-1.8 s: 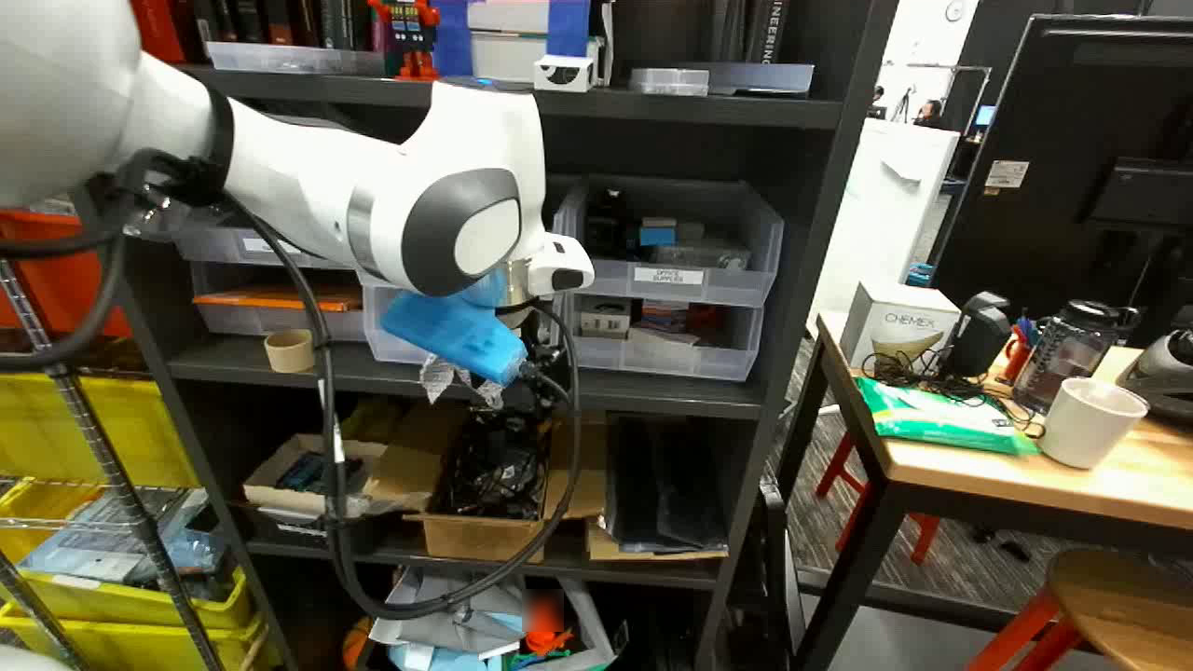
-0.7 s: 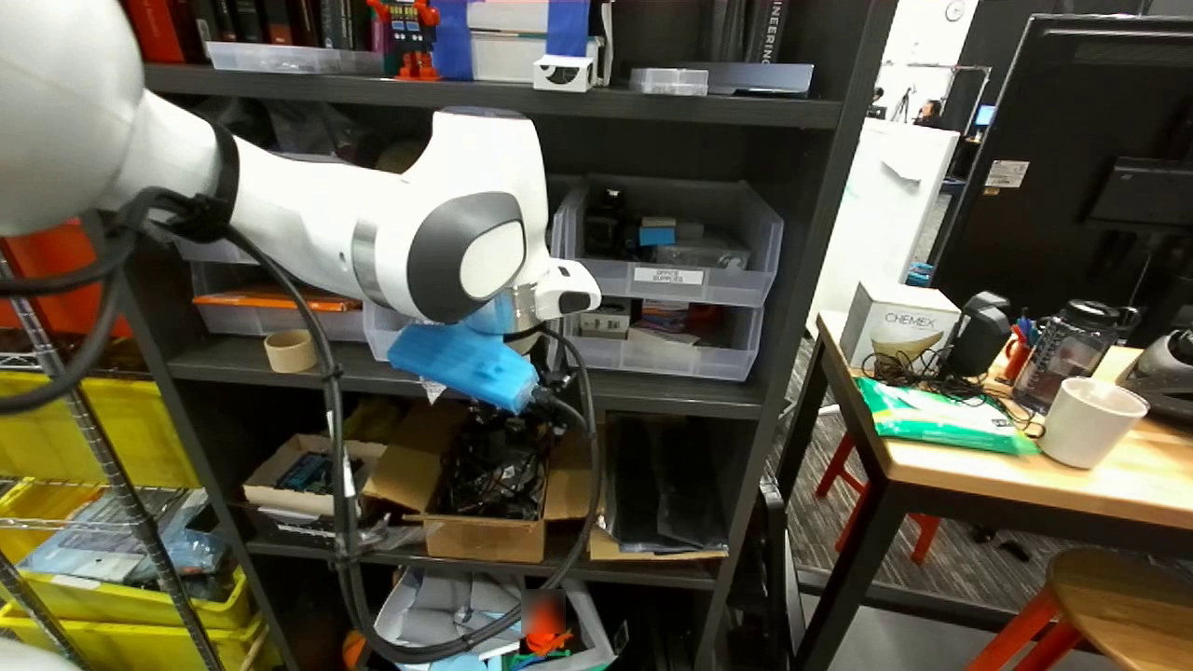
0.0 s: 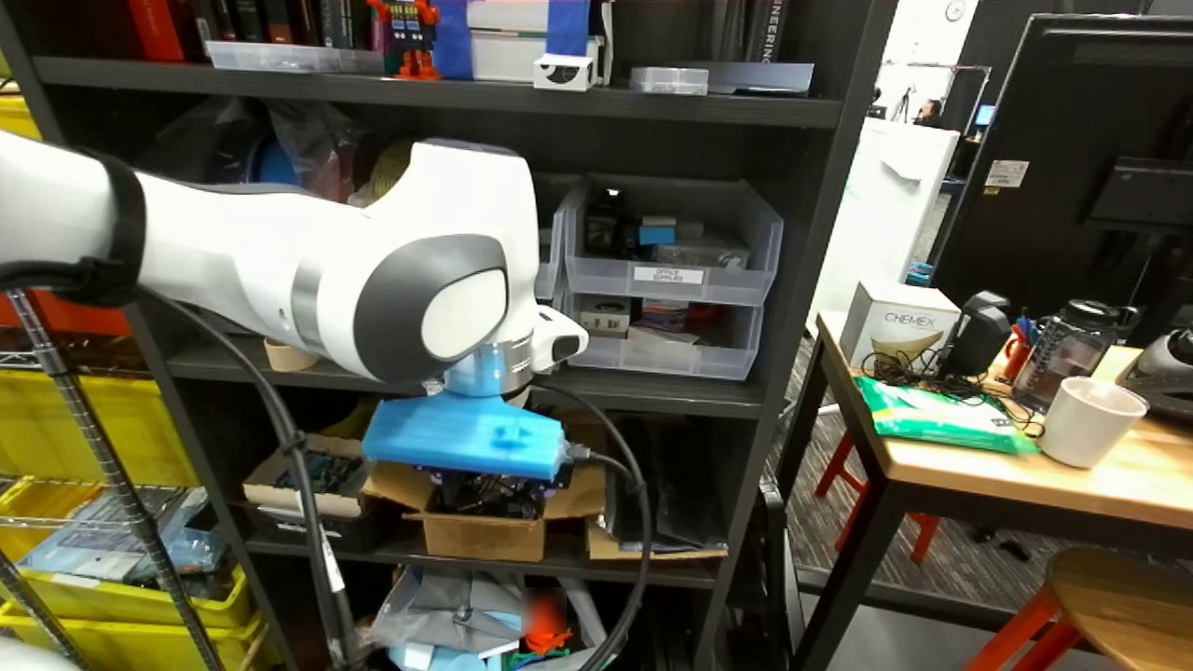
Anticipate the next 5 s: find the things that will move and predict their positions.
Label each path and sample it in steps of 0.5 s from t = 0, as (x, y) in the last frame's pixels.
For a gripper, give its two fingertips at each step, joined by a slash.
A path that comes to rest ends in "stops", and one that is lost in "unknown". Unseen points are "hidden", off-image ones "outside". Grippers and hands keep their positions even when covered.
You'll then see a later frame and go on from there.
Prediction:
robot gripper: (453, 477)/(548, 485) (476, 423)/(579, 418) (492, 333)/(601, 321) (494, 251)/(608, 234) (499, 241)/(615, 222) (499, 230)/(616, 209) (425, 212)/(541, 188) (345, 172)/(460, 148) (283, 145)/(395, 125) (234, 118)/(343, 102) (237, 91)/(341, 78)

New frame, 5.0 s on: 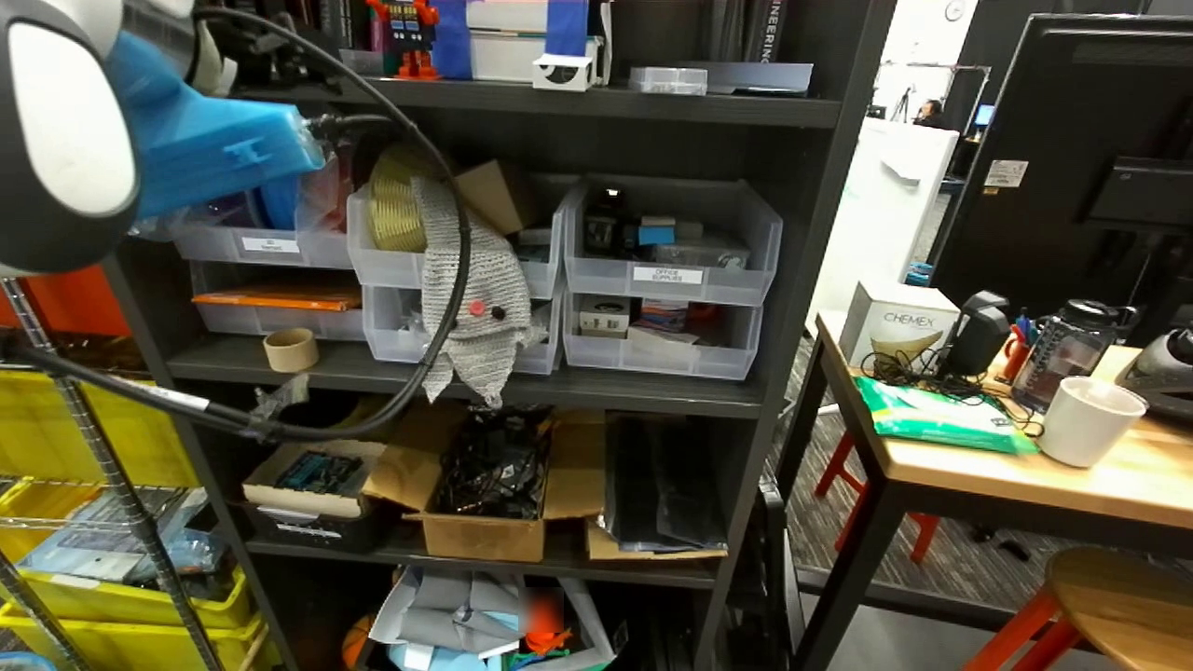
robot gripper: (237, 91)/(341, 78) (231, 26)/(332, 11) outside outside outside outside outside outside outside outside outside

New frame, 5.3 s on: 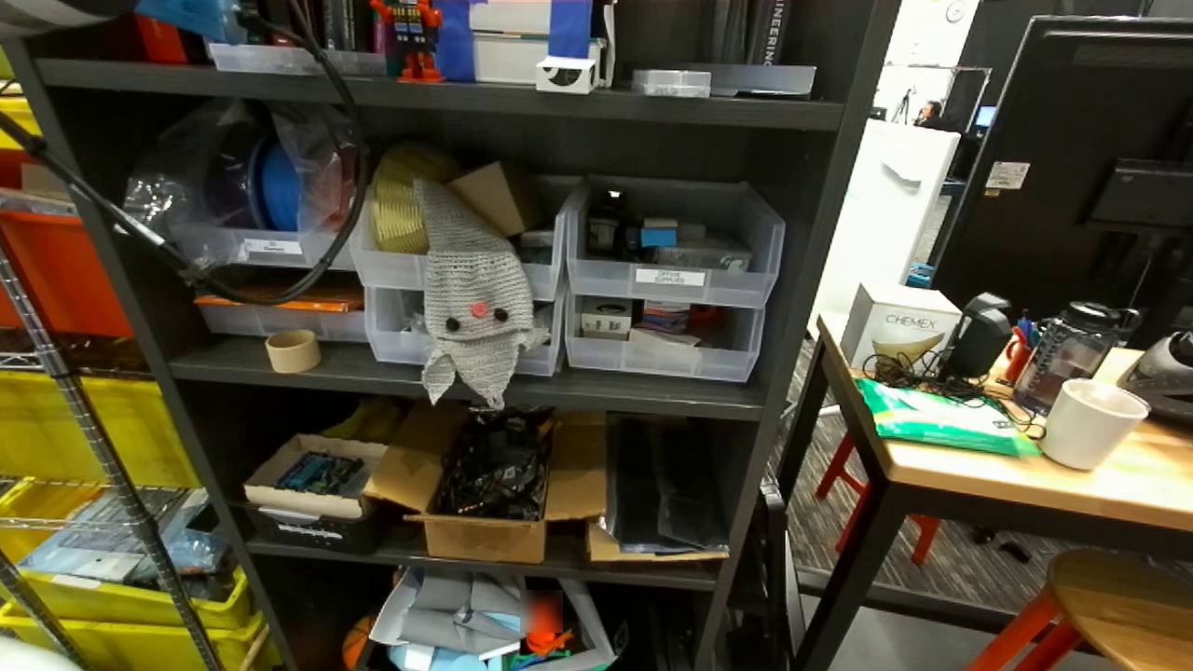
robot gripper: outside outside (317, 0)/(375, 17) (334, 6)/(392, 30) (363, 6)/(422, 32) (359, 4)/(421, 28) outside outside outside outside outside

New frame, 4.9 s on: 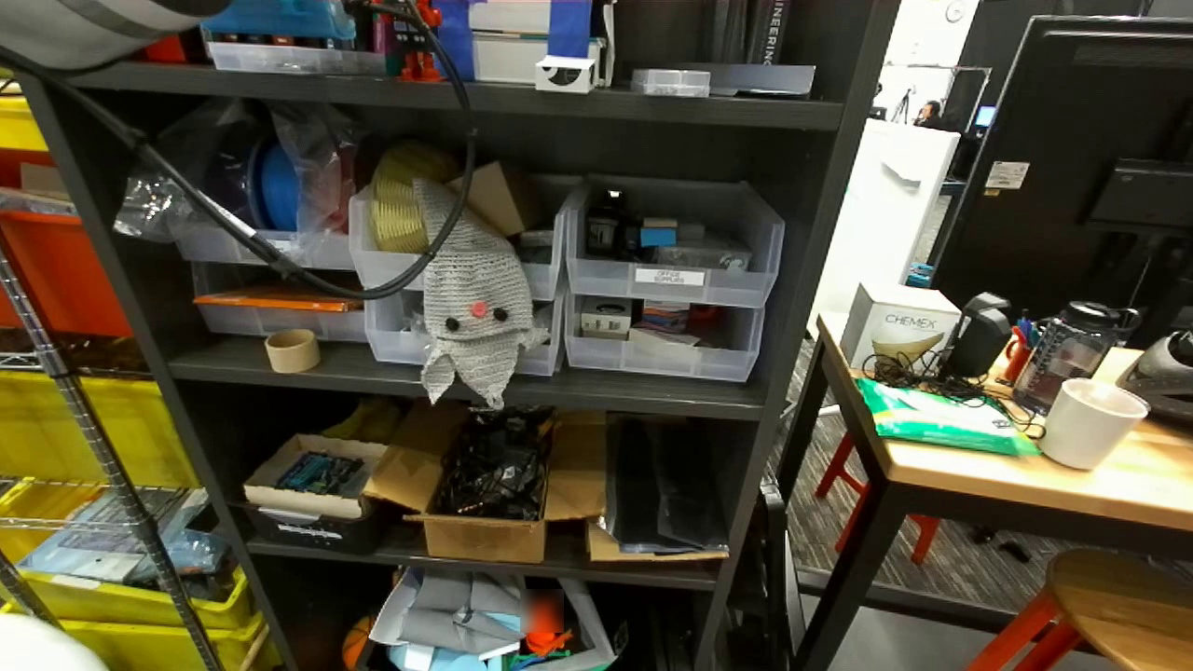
red and black toy robot: (408, 32) (408, 32) (408, 32) (407, 32) (401, 28) (388, 16) (367, 5) (331, 7) (320, 33) (333, 71) (346, 110)

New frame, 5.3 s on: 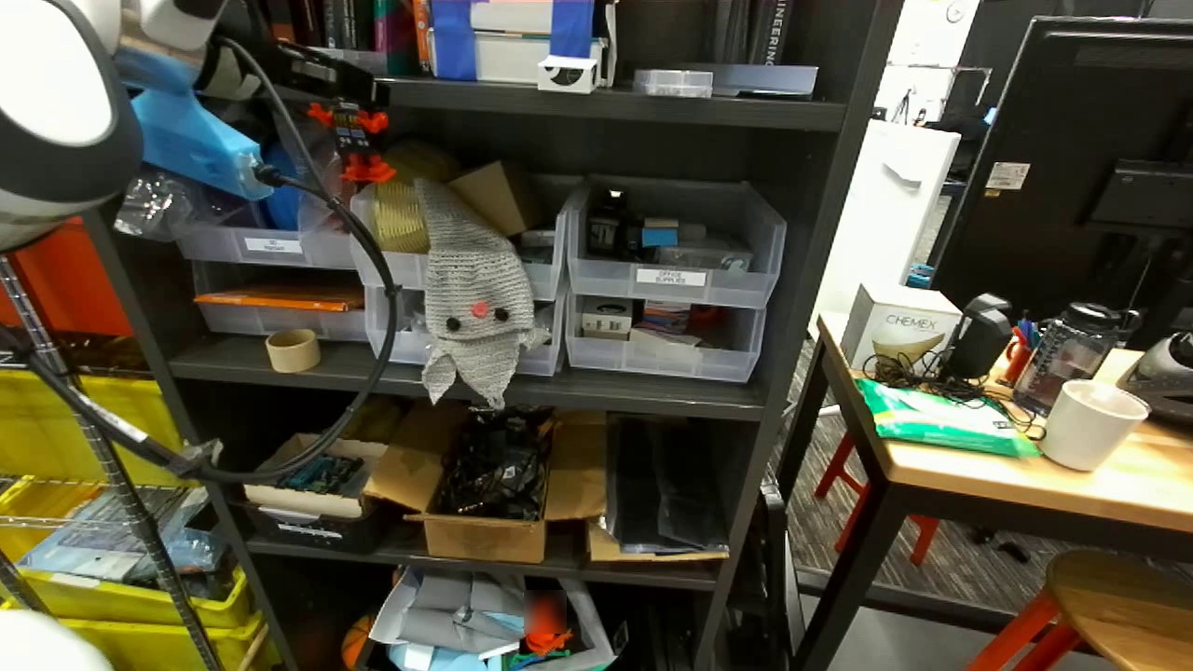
red and black toy robot: (354, 136) (370, 154) (385, 173) (401, 193) (418, 206) (439, 205) (454, 199) (473, 200) (492, 204) (510, 210) (523, 215)
robot gripper: (351, 86)/(382, 95) (370, 105)/(400, 116) (389, 128)/(417, 140) (407, 151)/(435, 165) (427, 168)/(453, 183) (450, 169)/(475, 184) (466, 165)/(490, 180) (483, 167)/(506, 182) (500, 170)/(523, 185) (518, 175)/(539, 190) (530, 179)/(550, 194)

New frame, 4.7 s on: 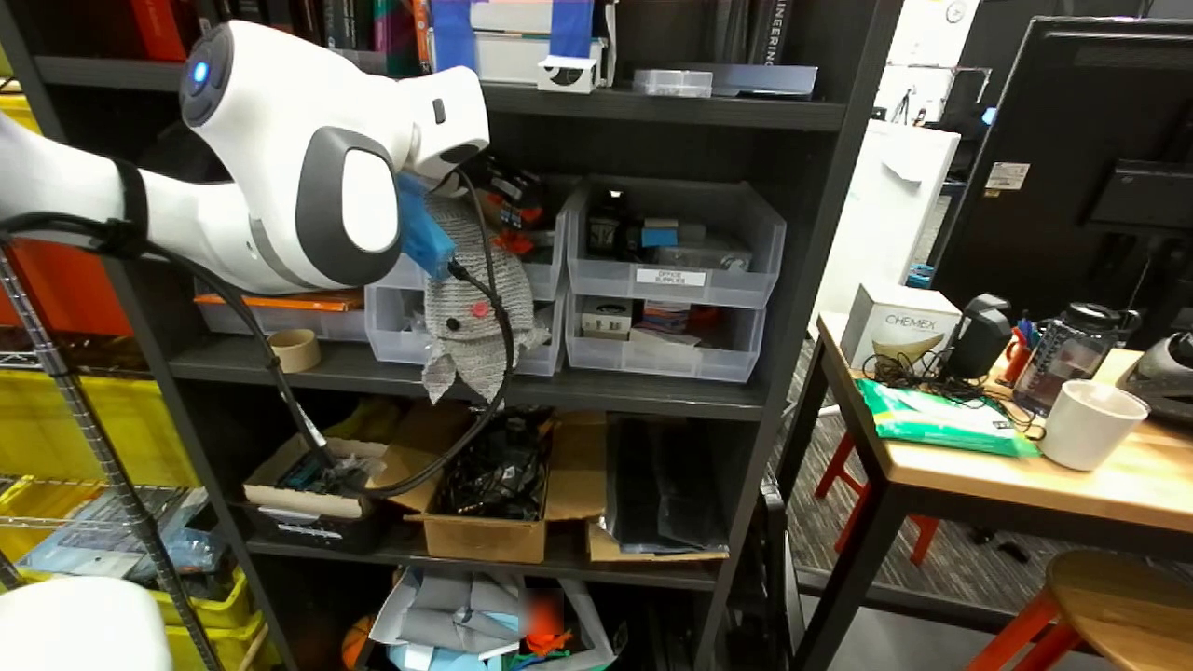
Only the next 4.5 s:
red and black toy robot: (516, 213) (527, 216) (529, 227) (531, 239) stops
robot gripper: (524, 177)/(544, 192) (533, 181)/(553, 195) (513, 170)/(554, 197) (491, 158)/(552, 198) (471, 158)/(532, 198) (450, 160)/(512, 199) (426, 169)/(488, 205) (403, 178)/(465, 211) (383, 183)/(444, 213) (377, 183)/(438, 213)

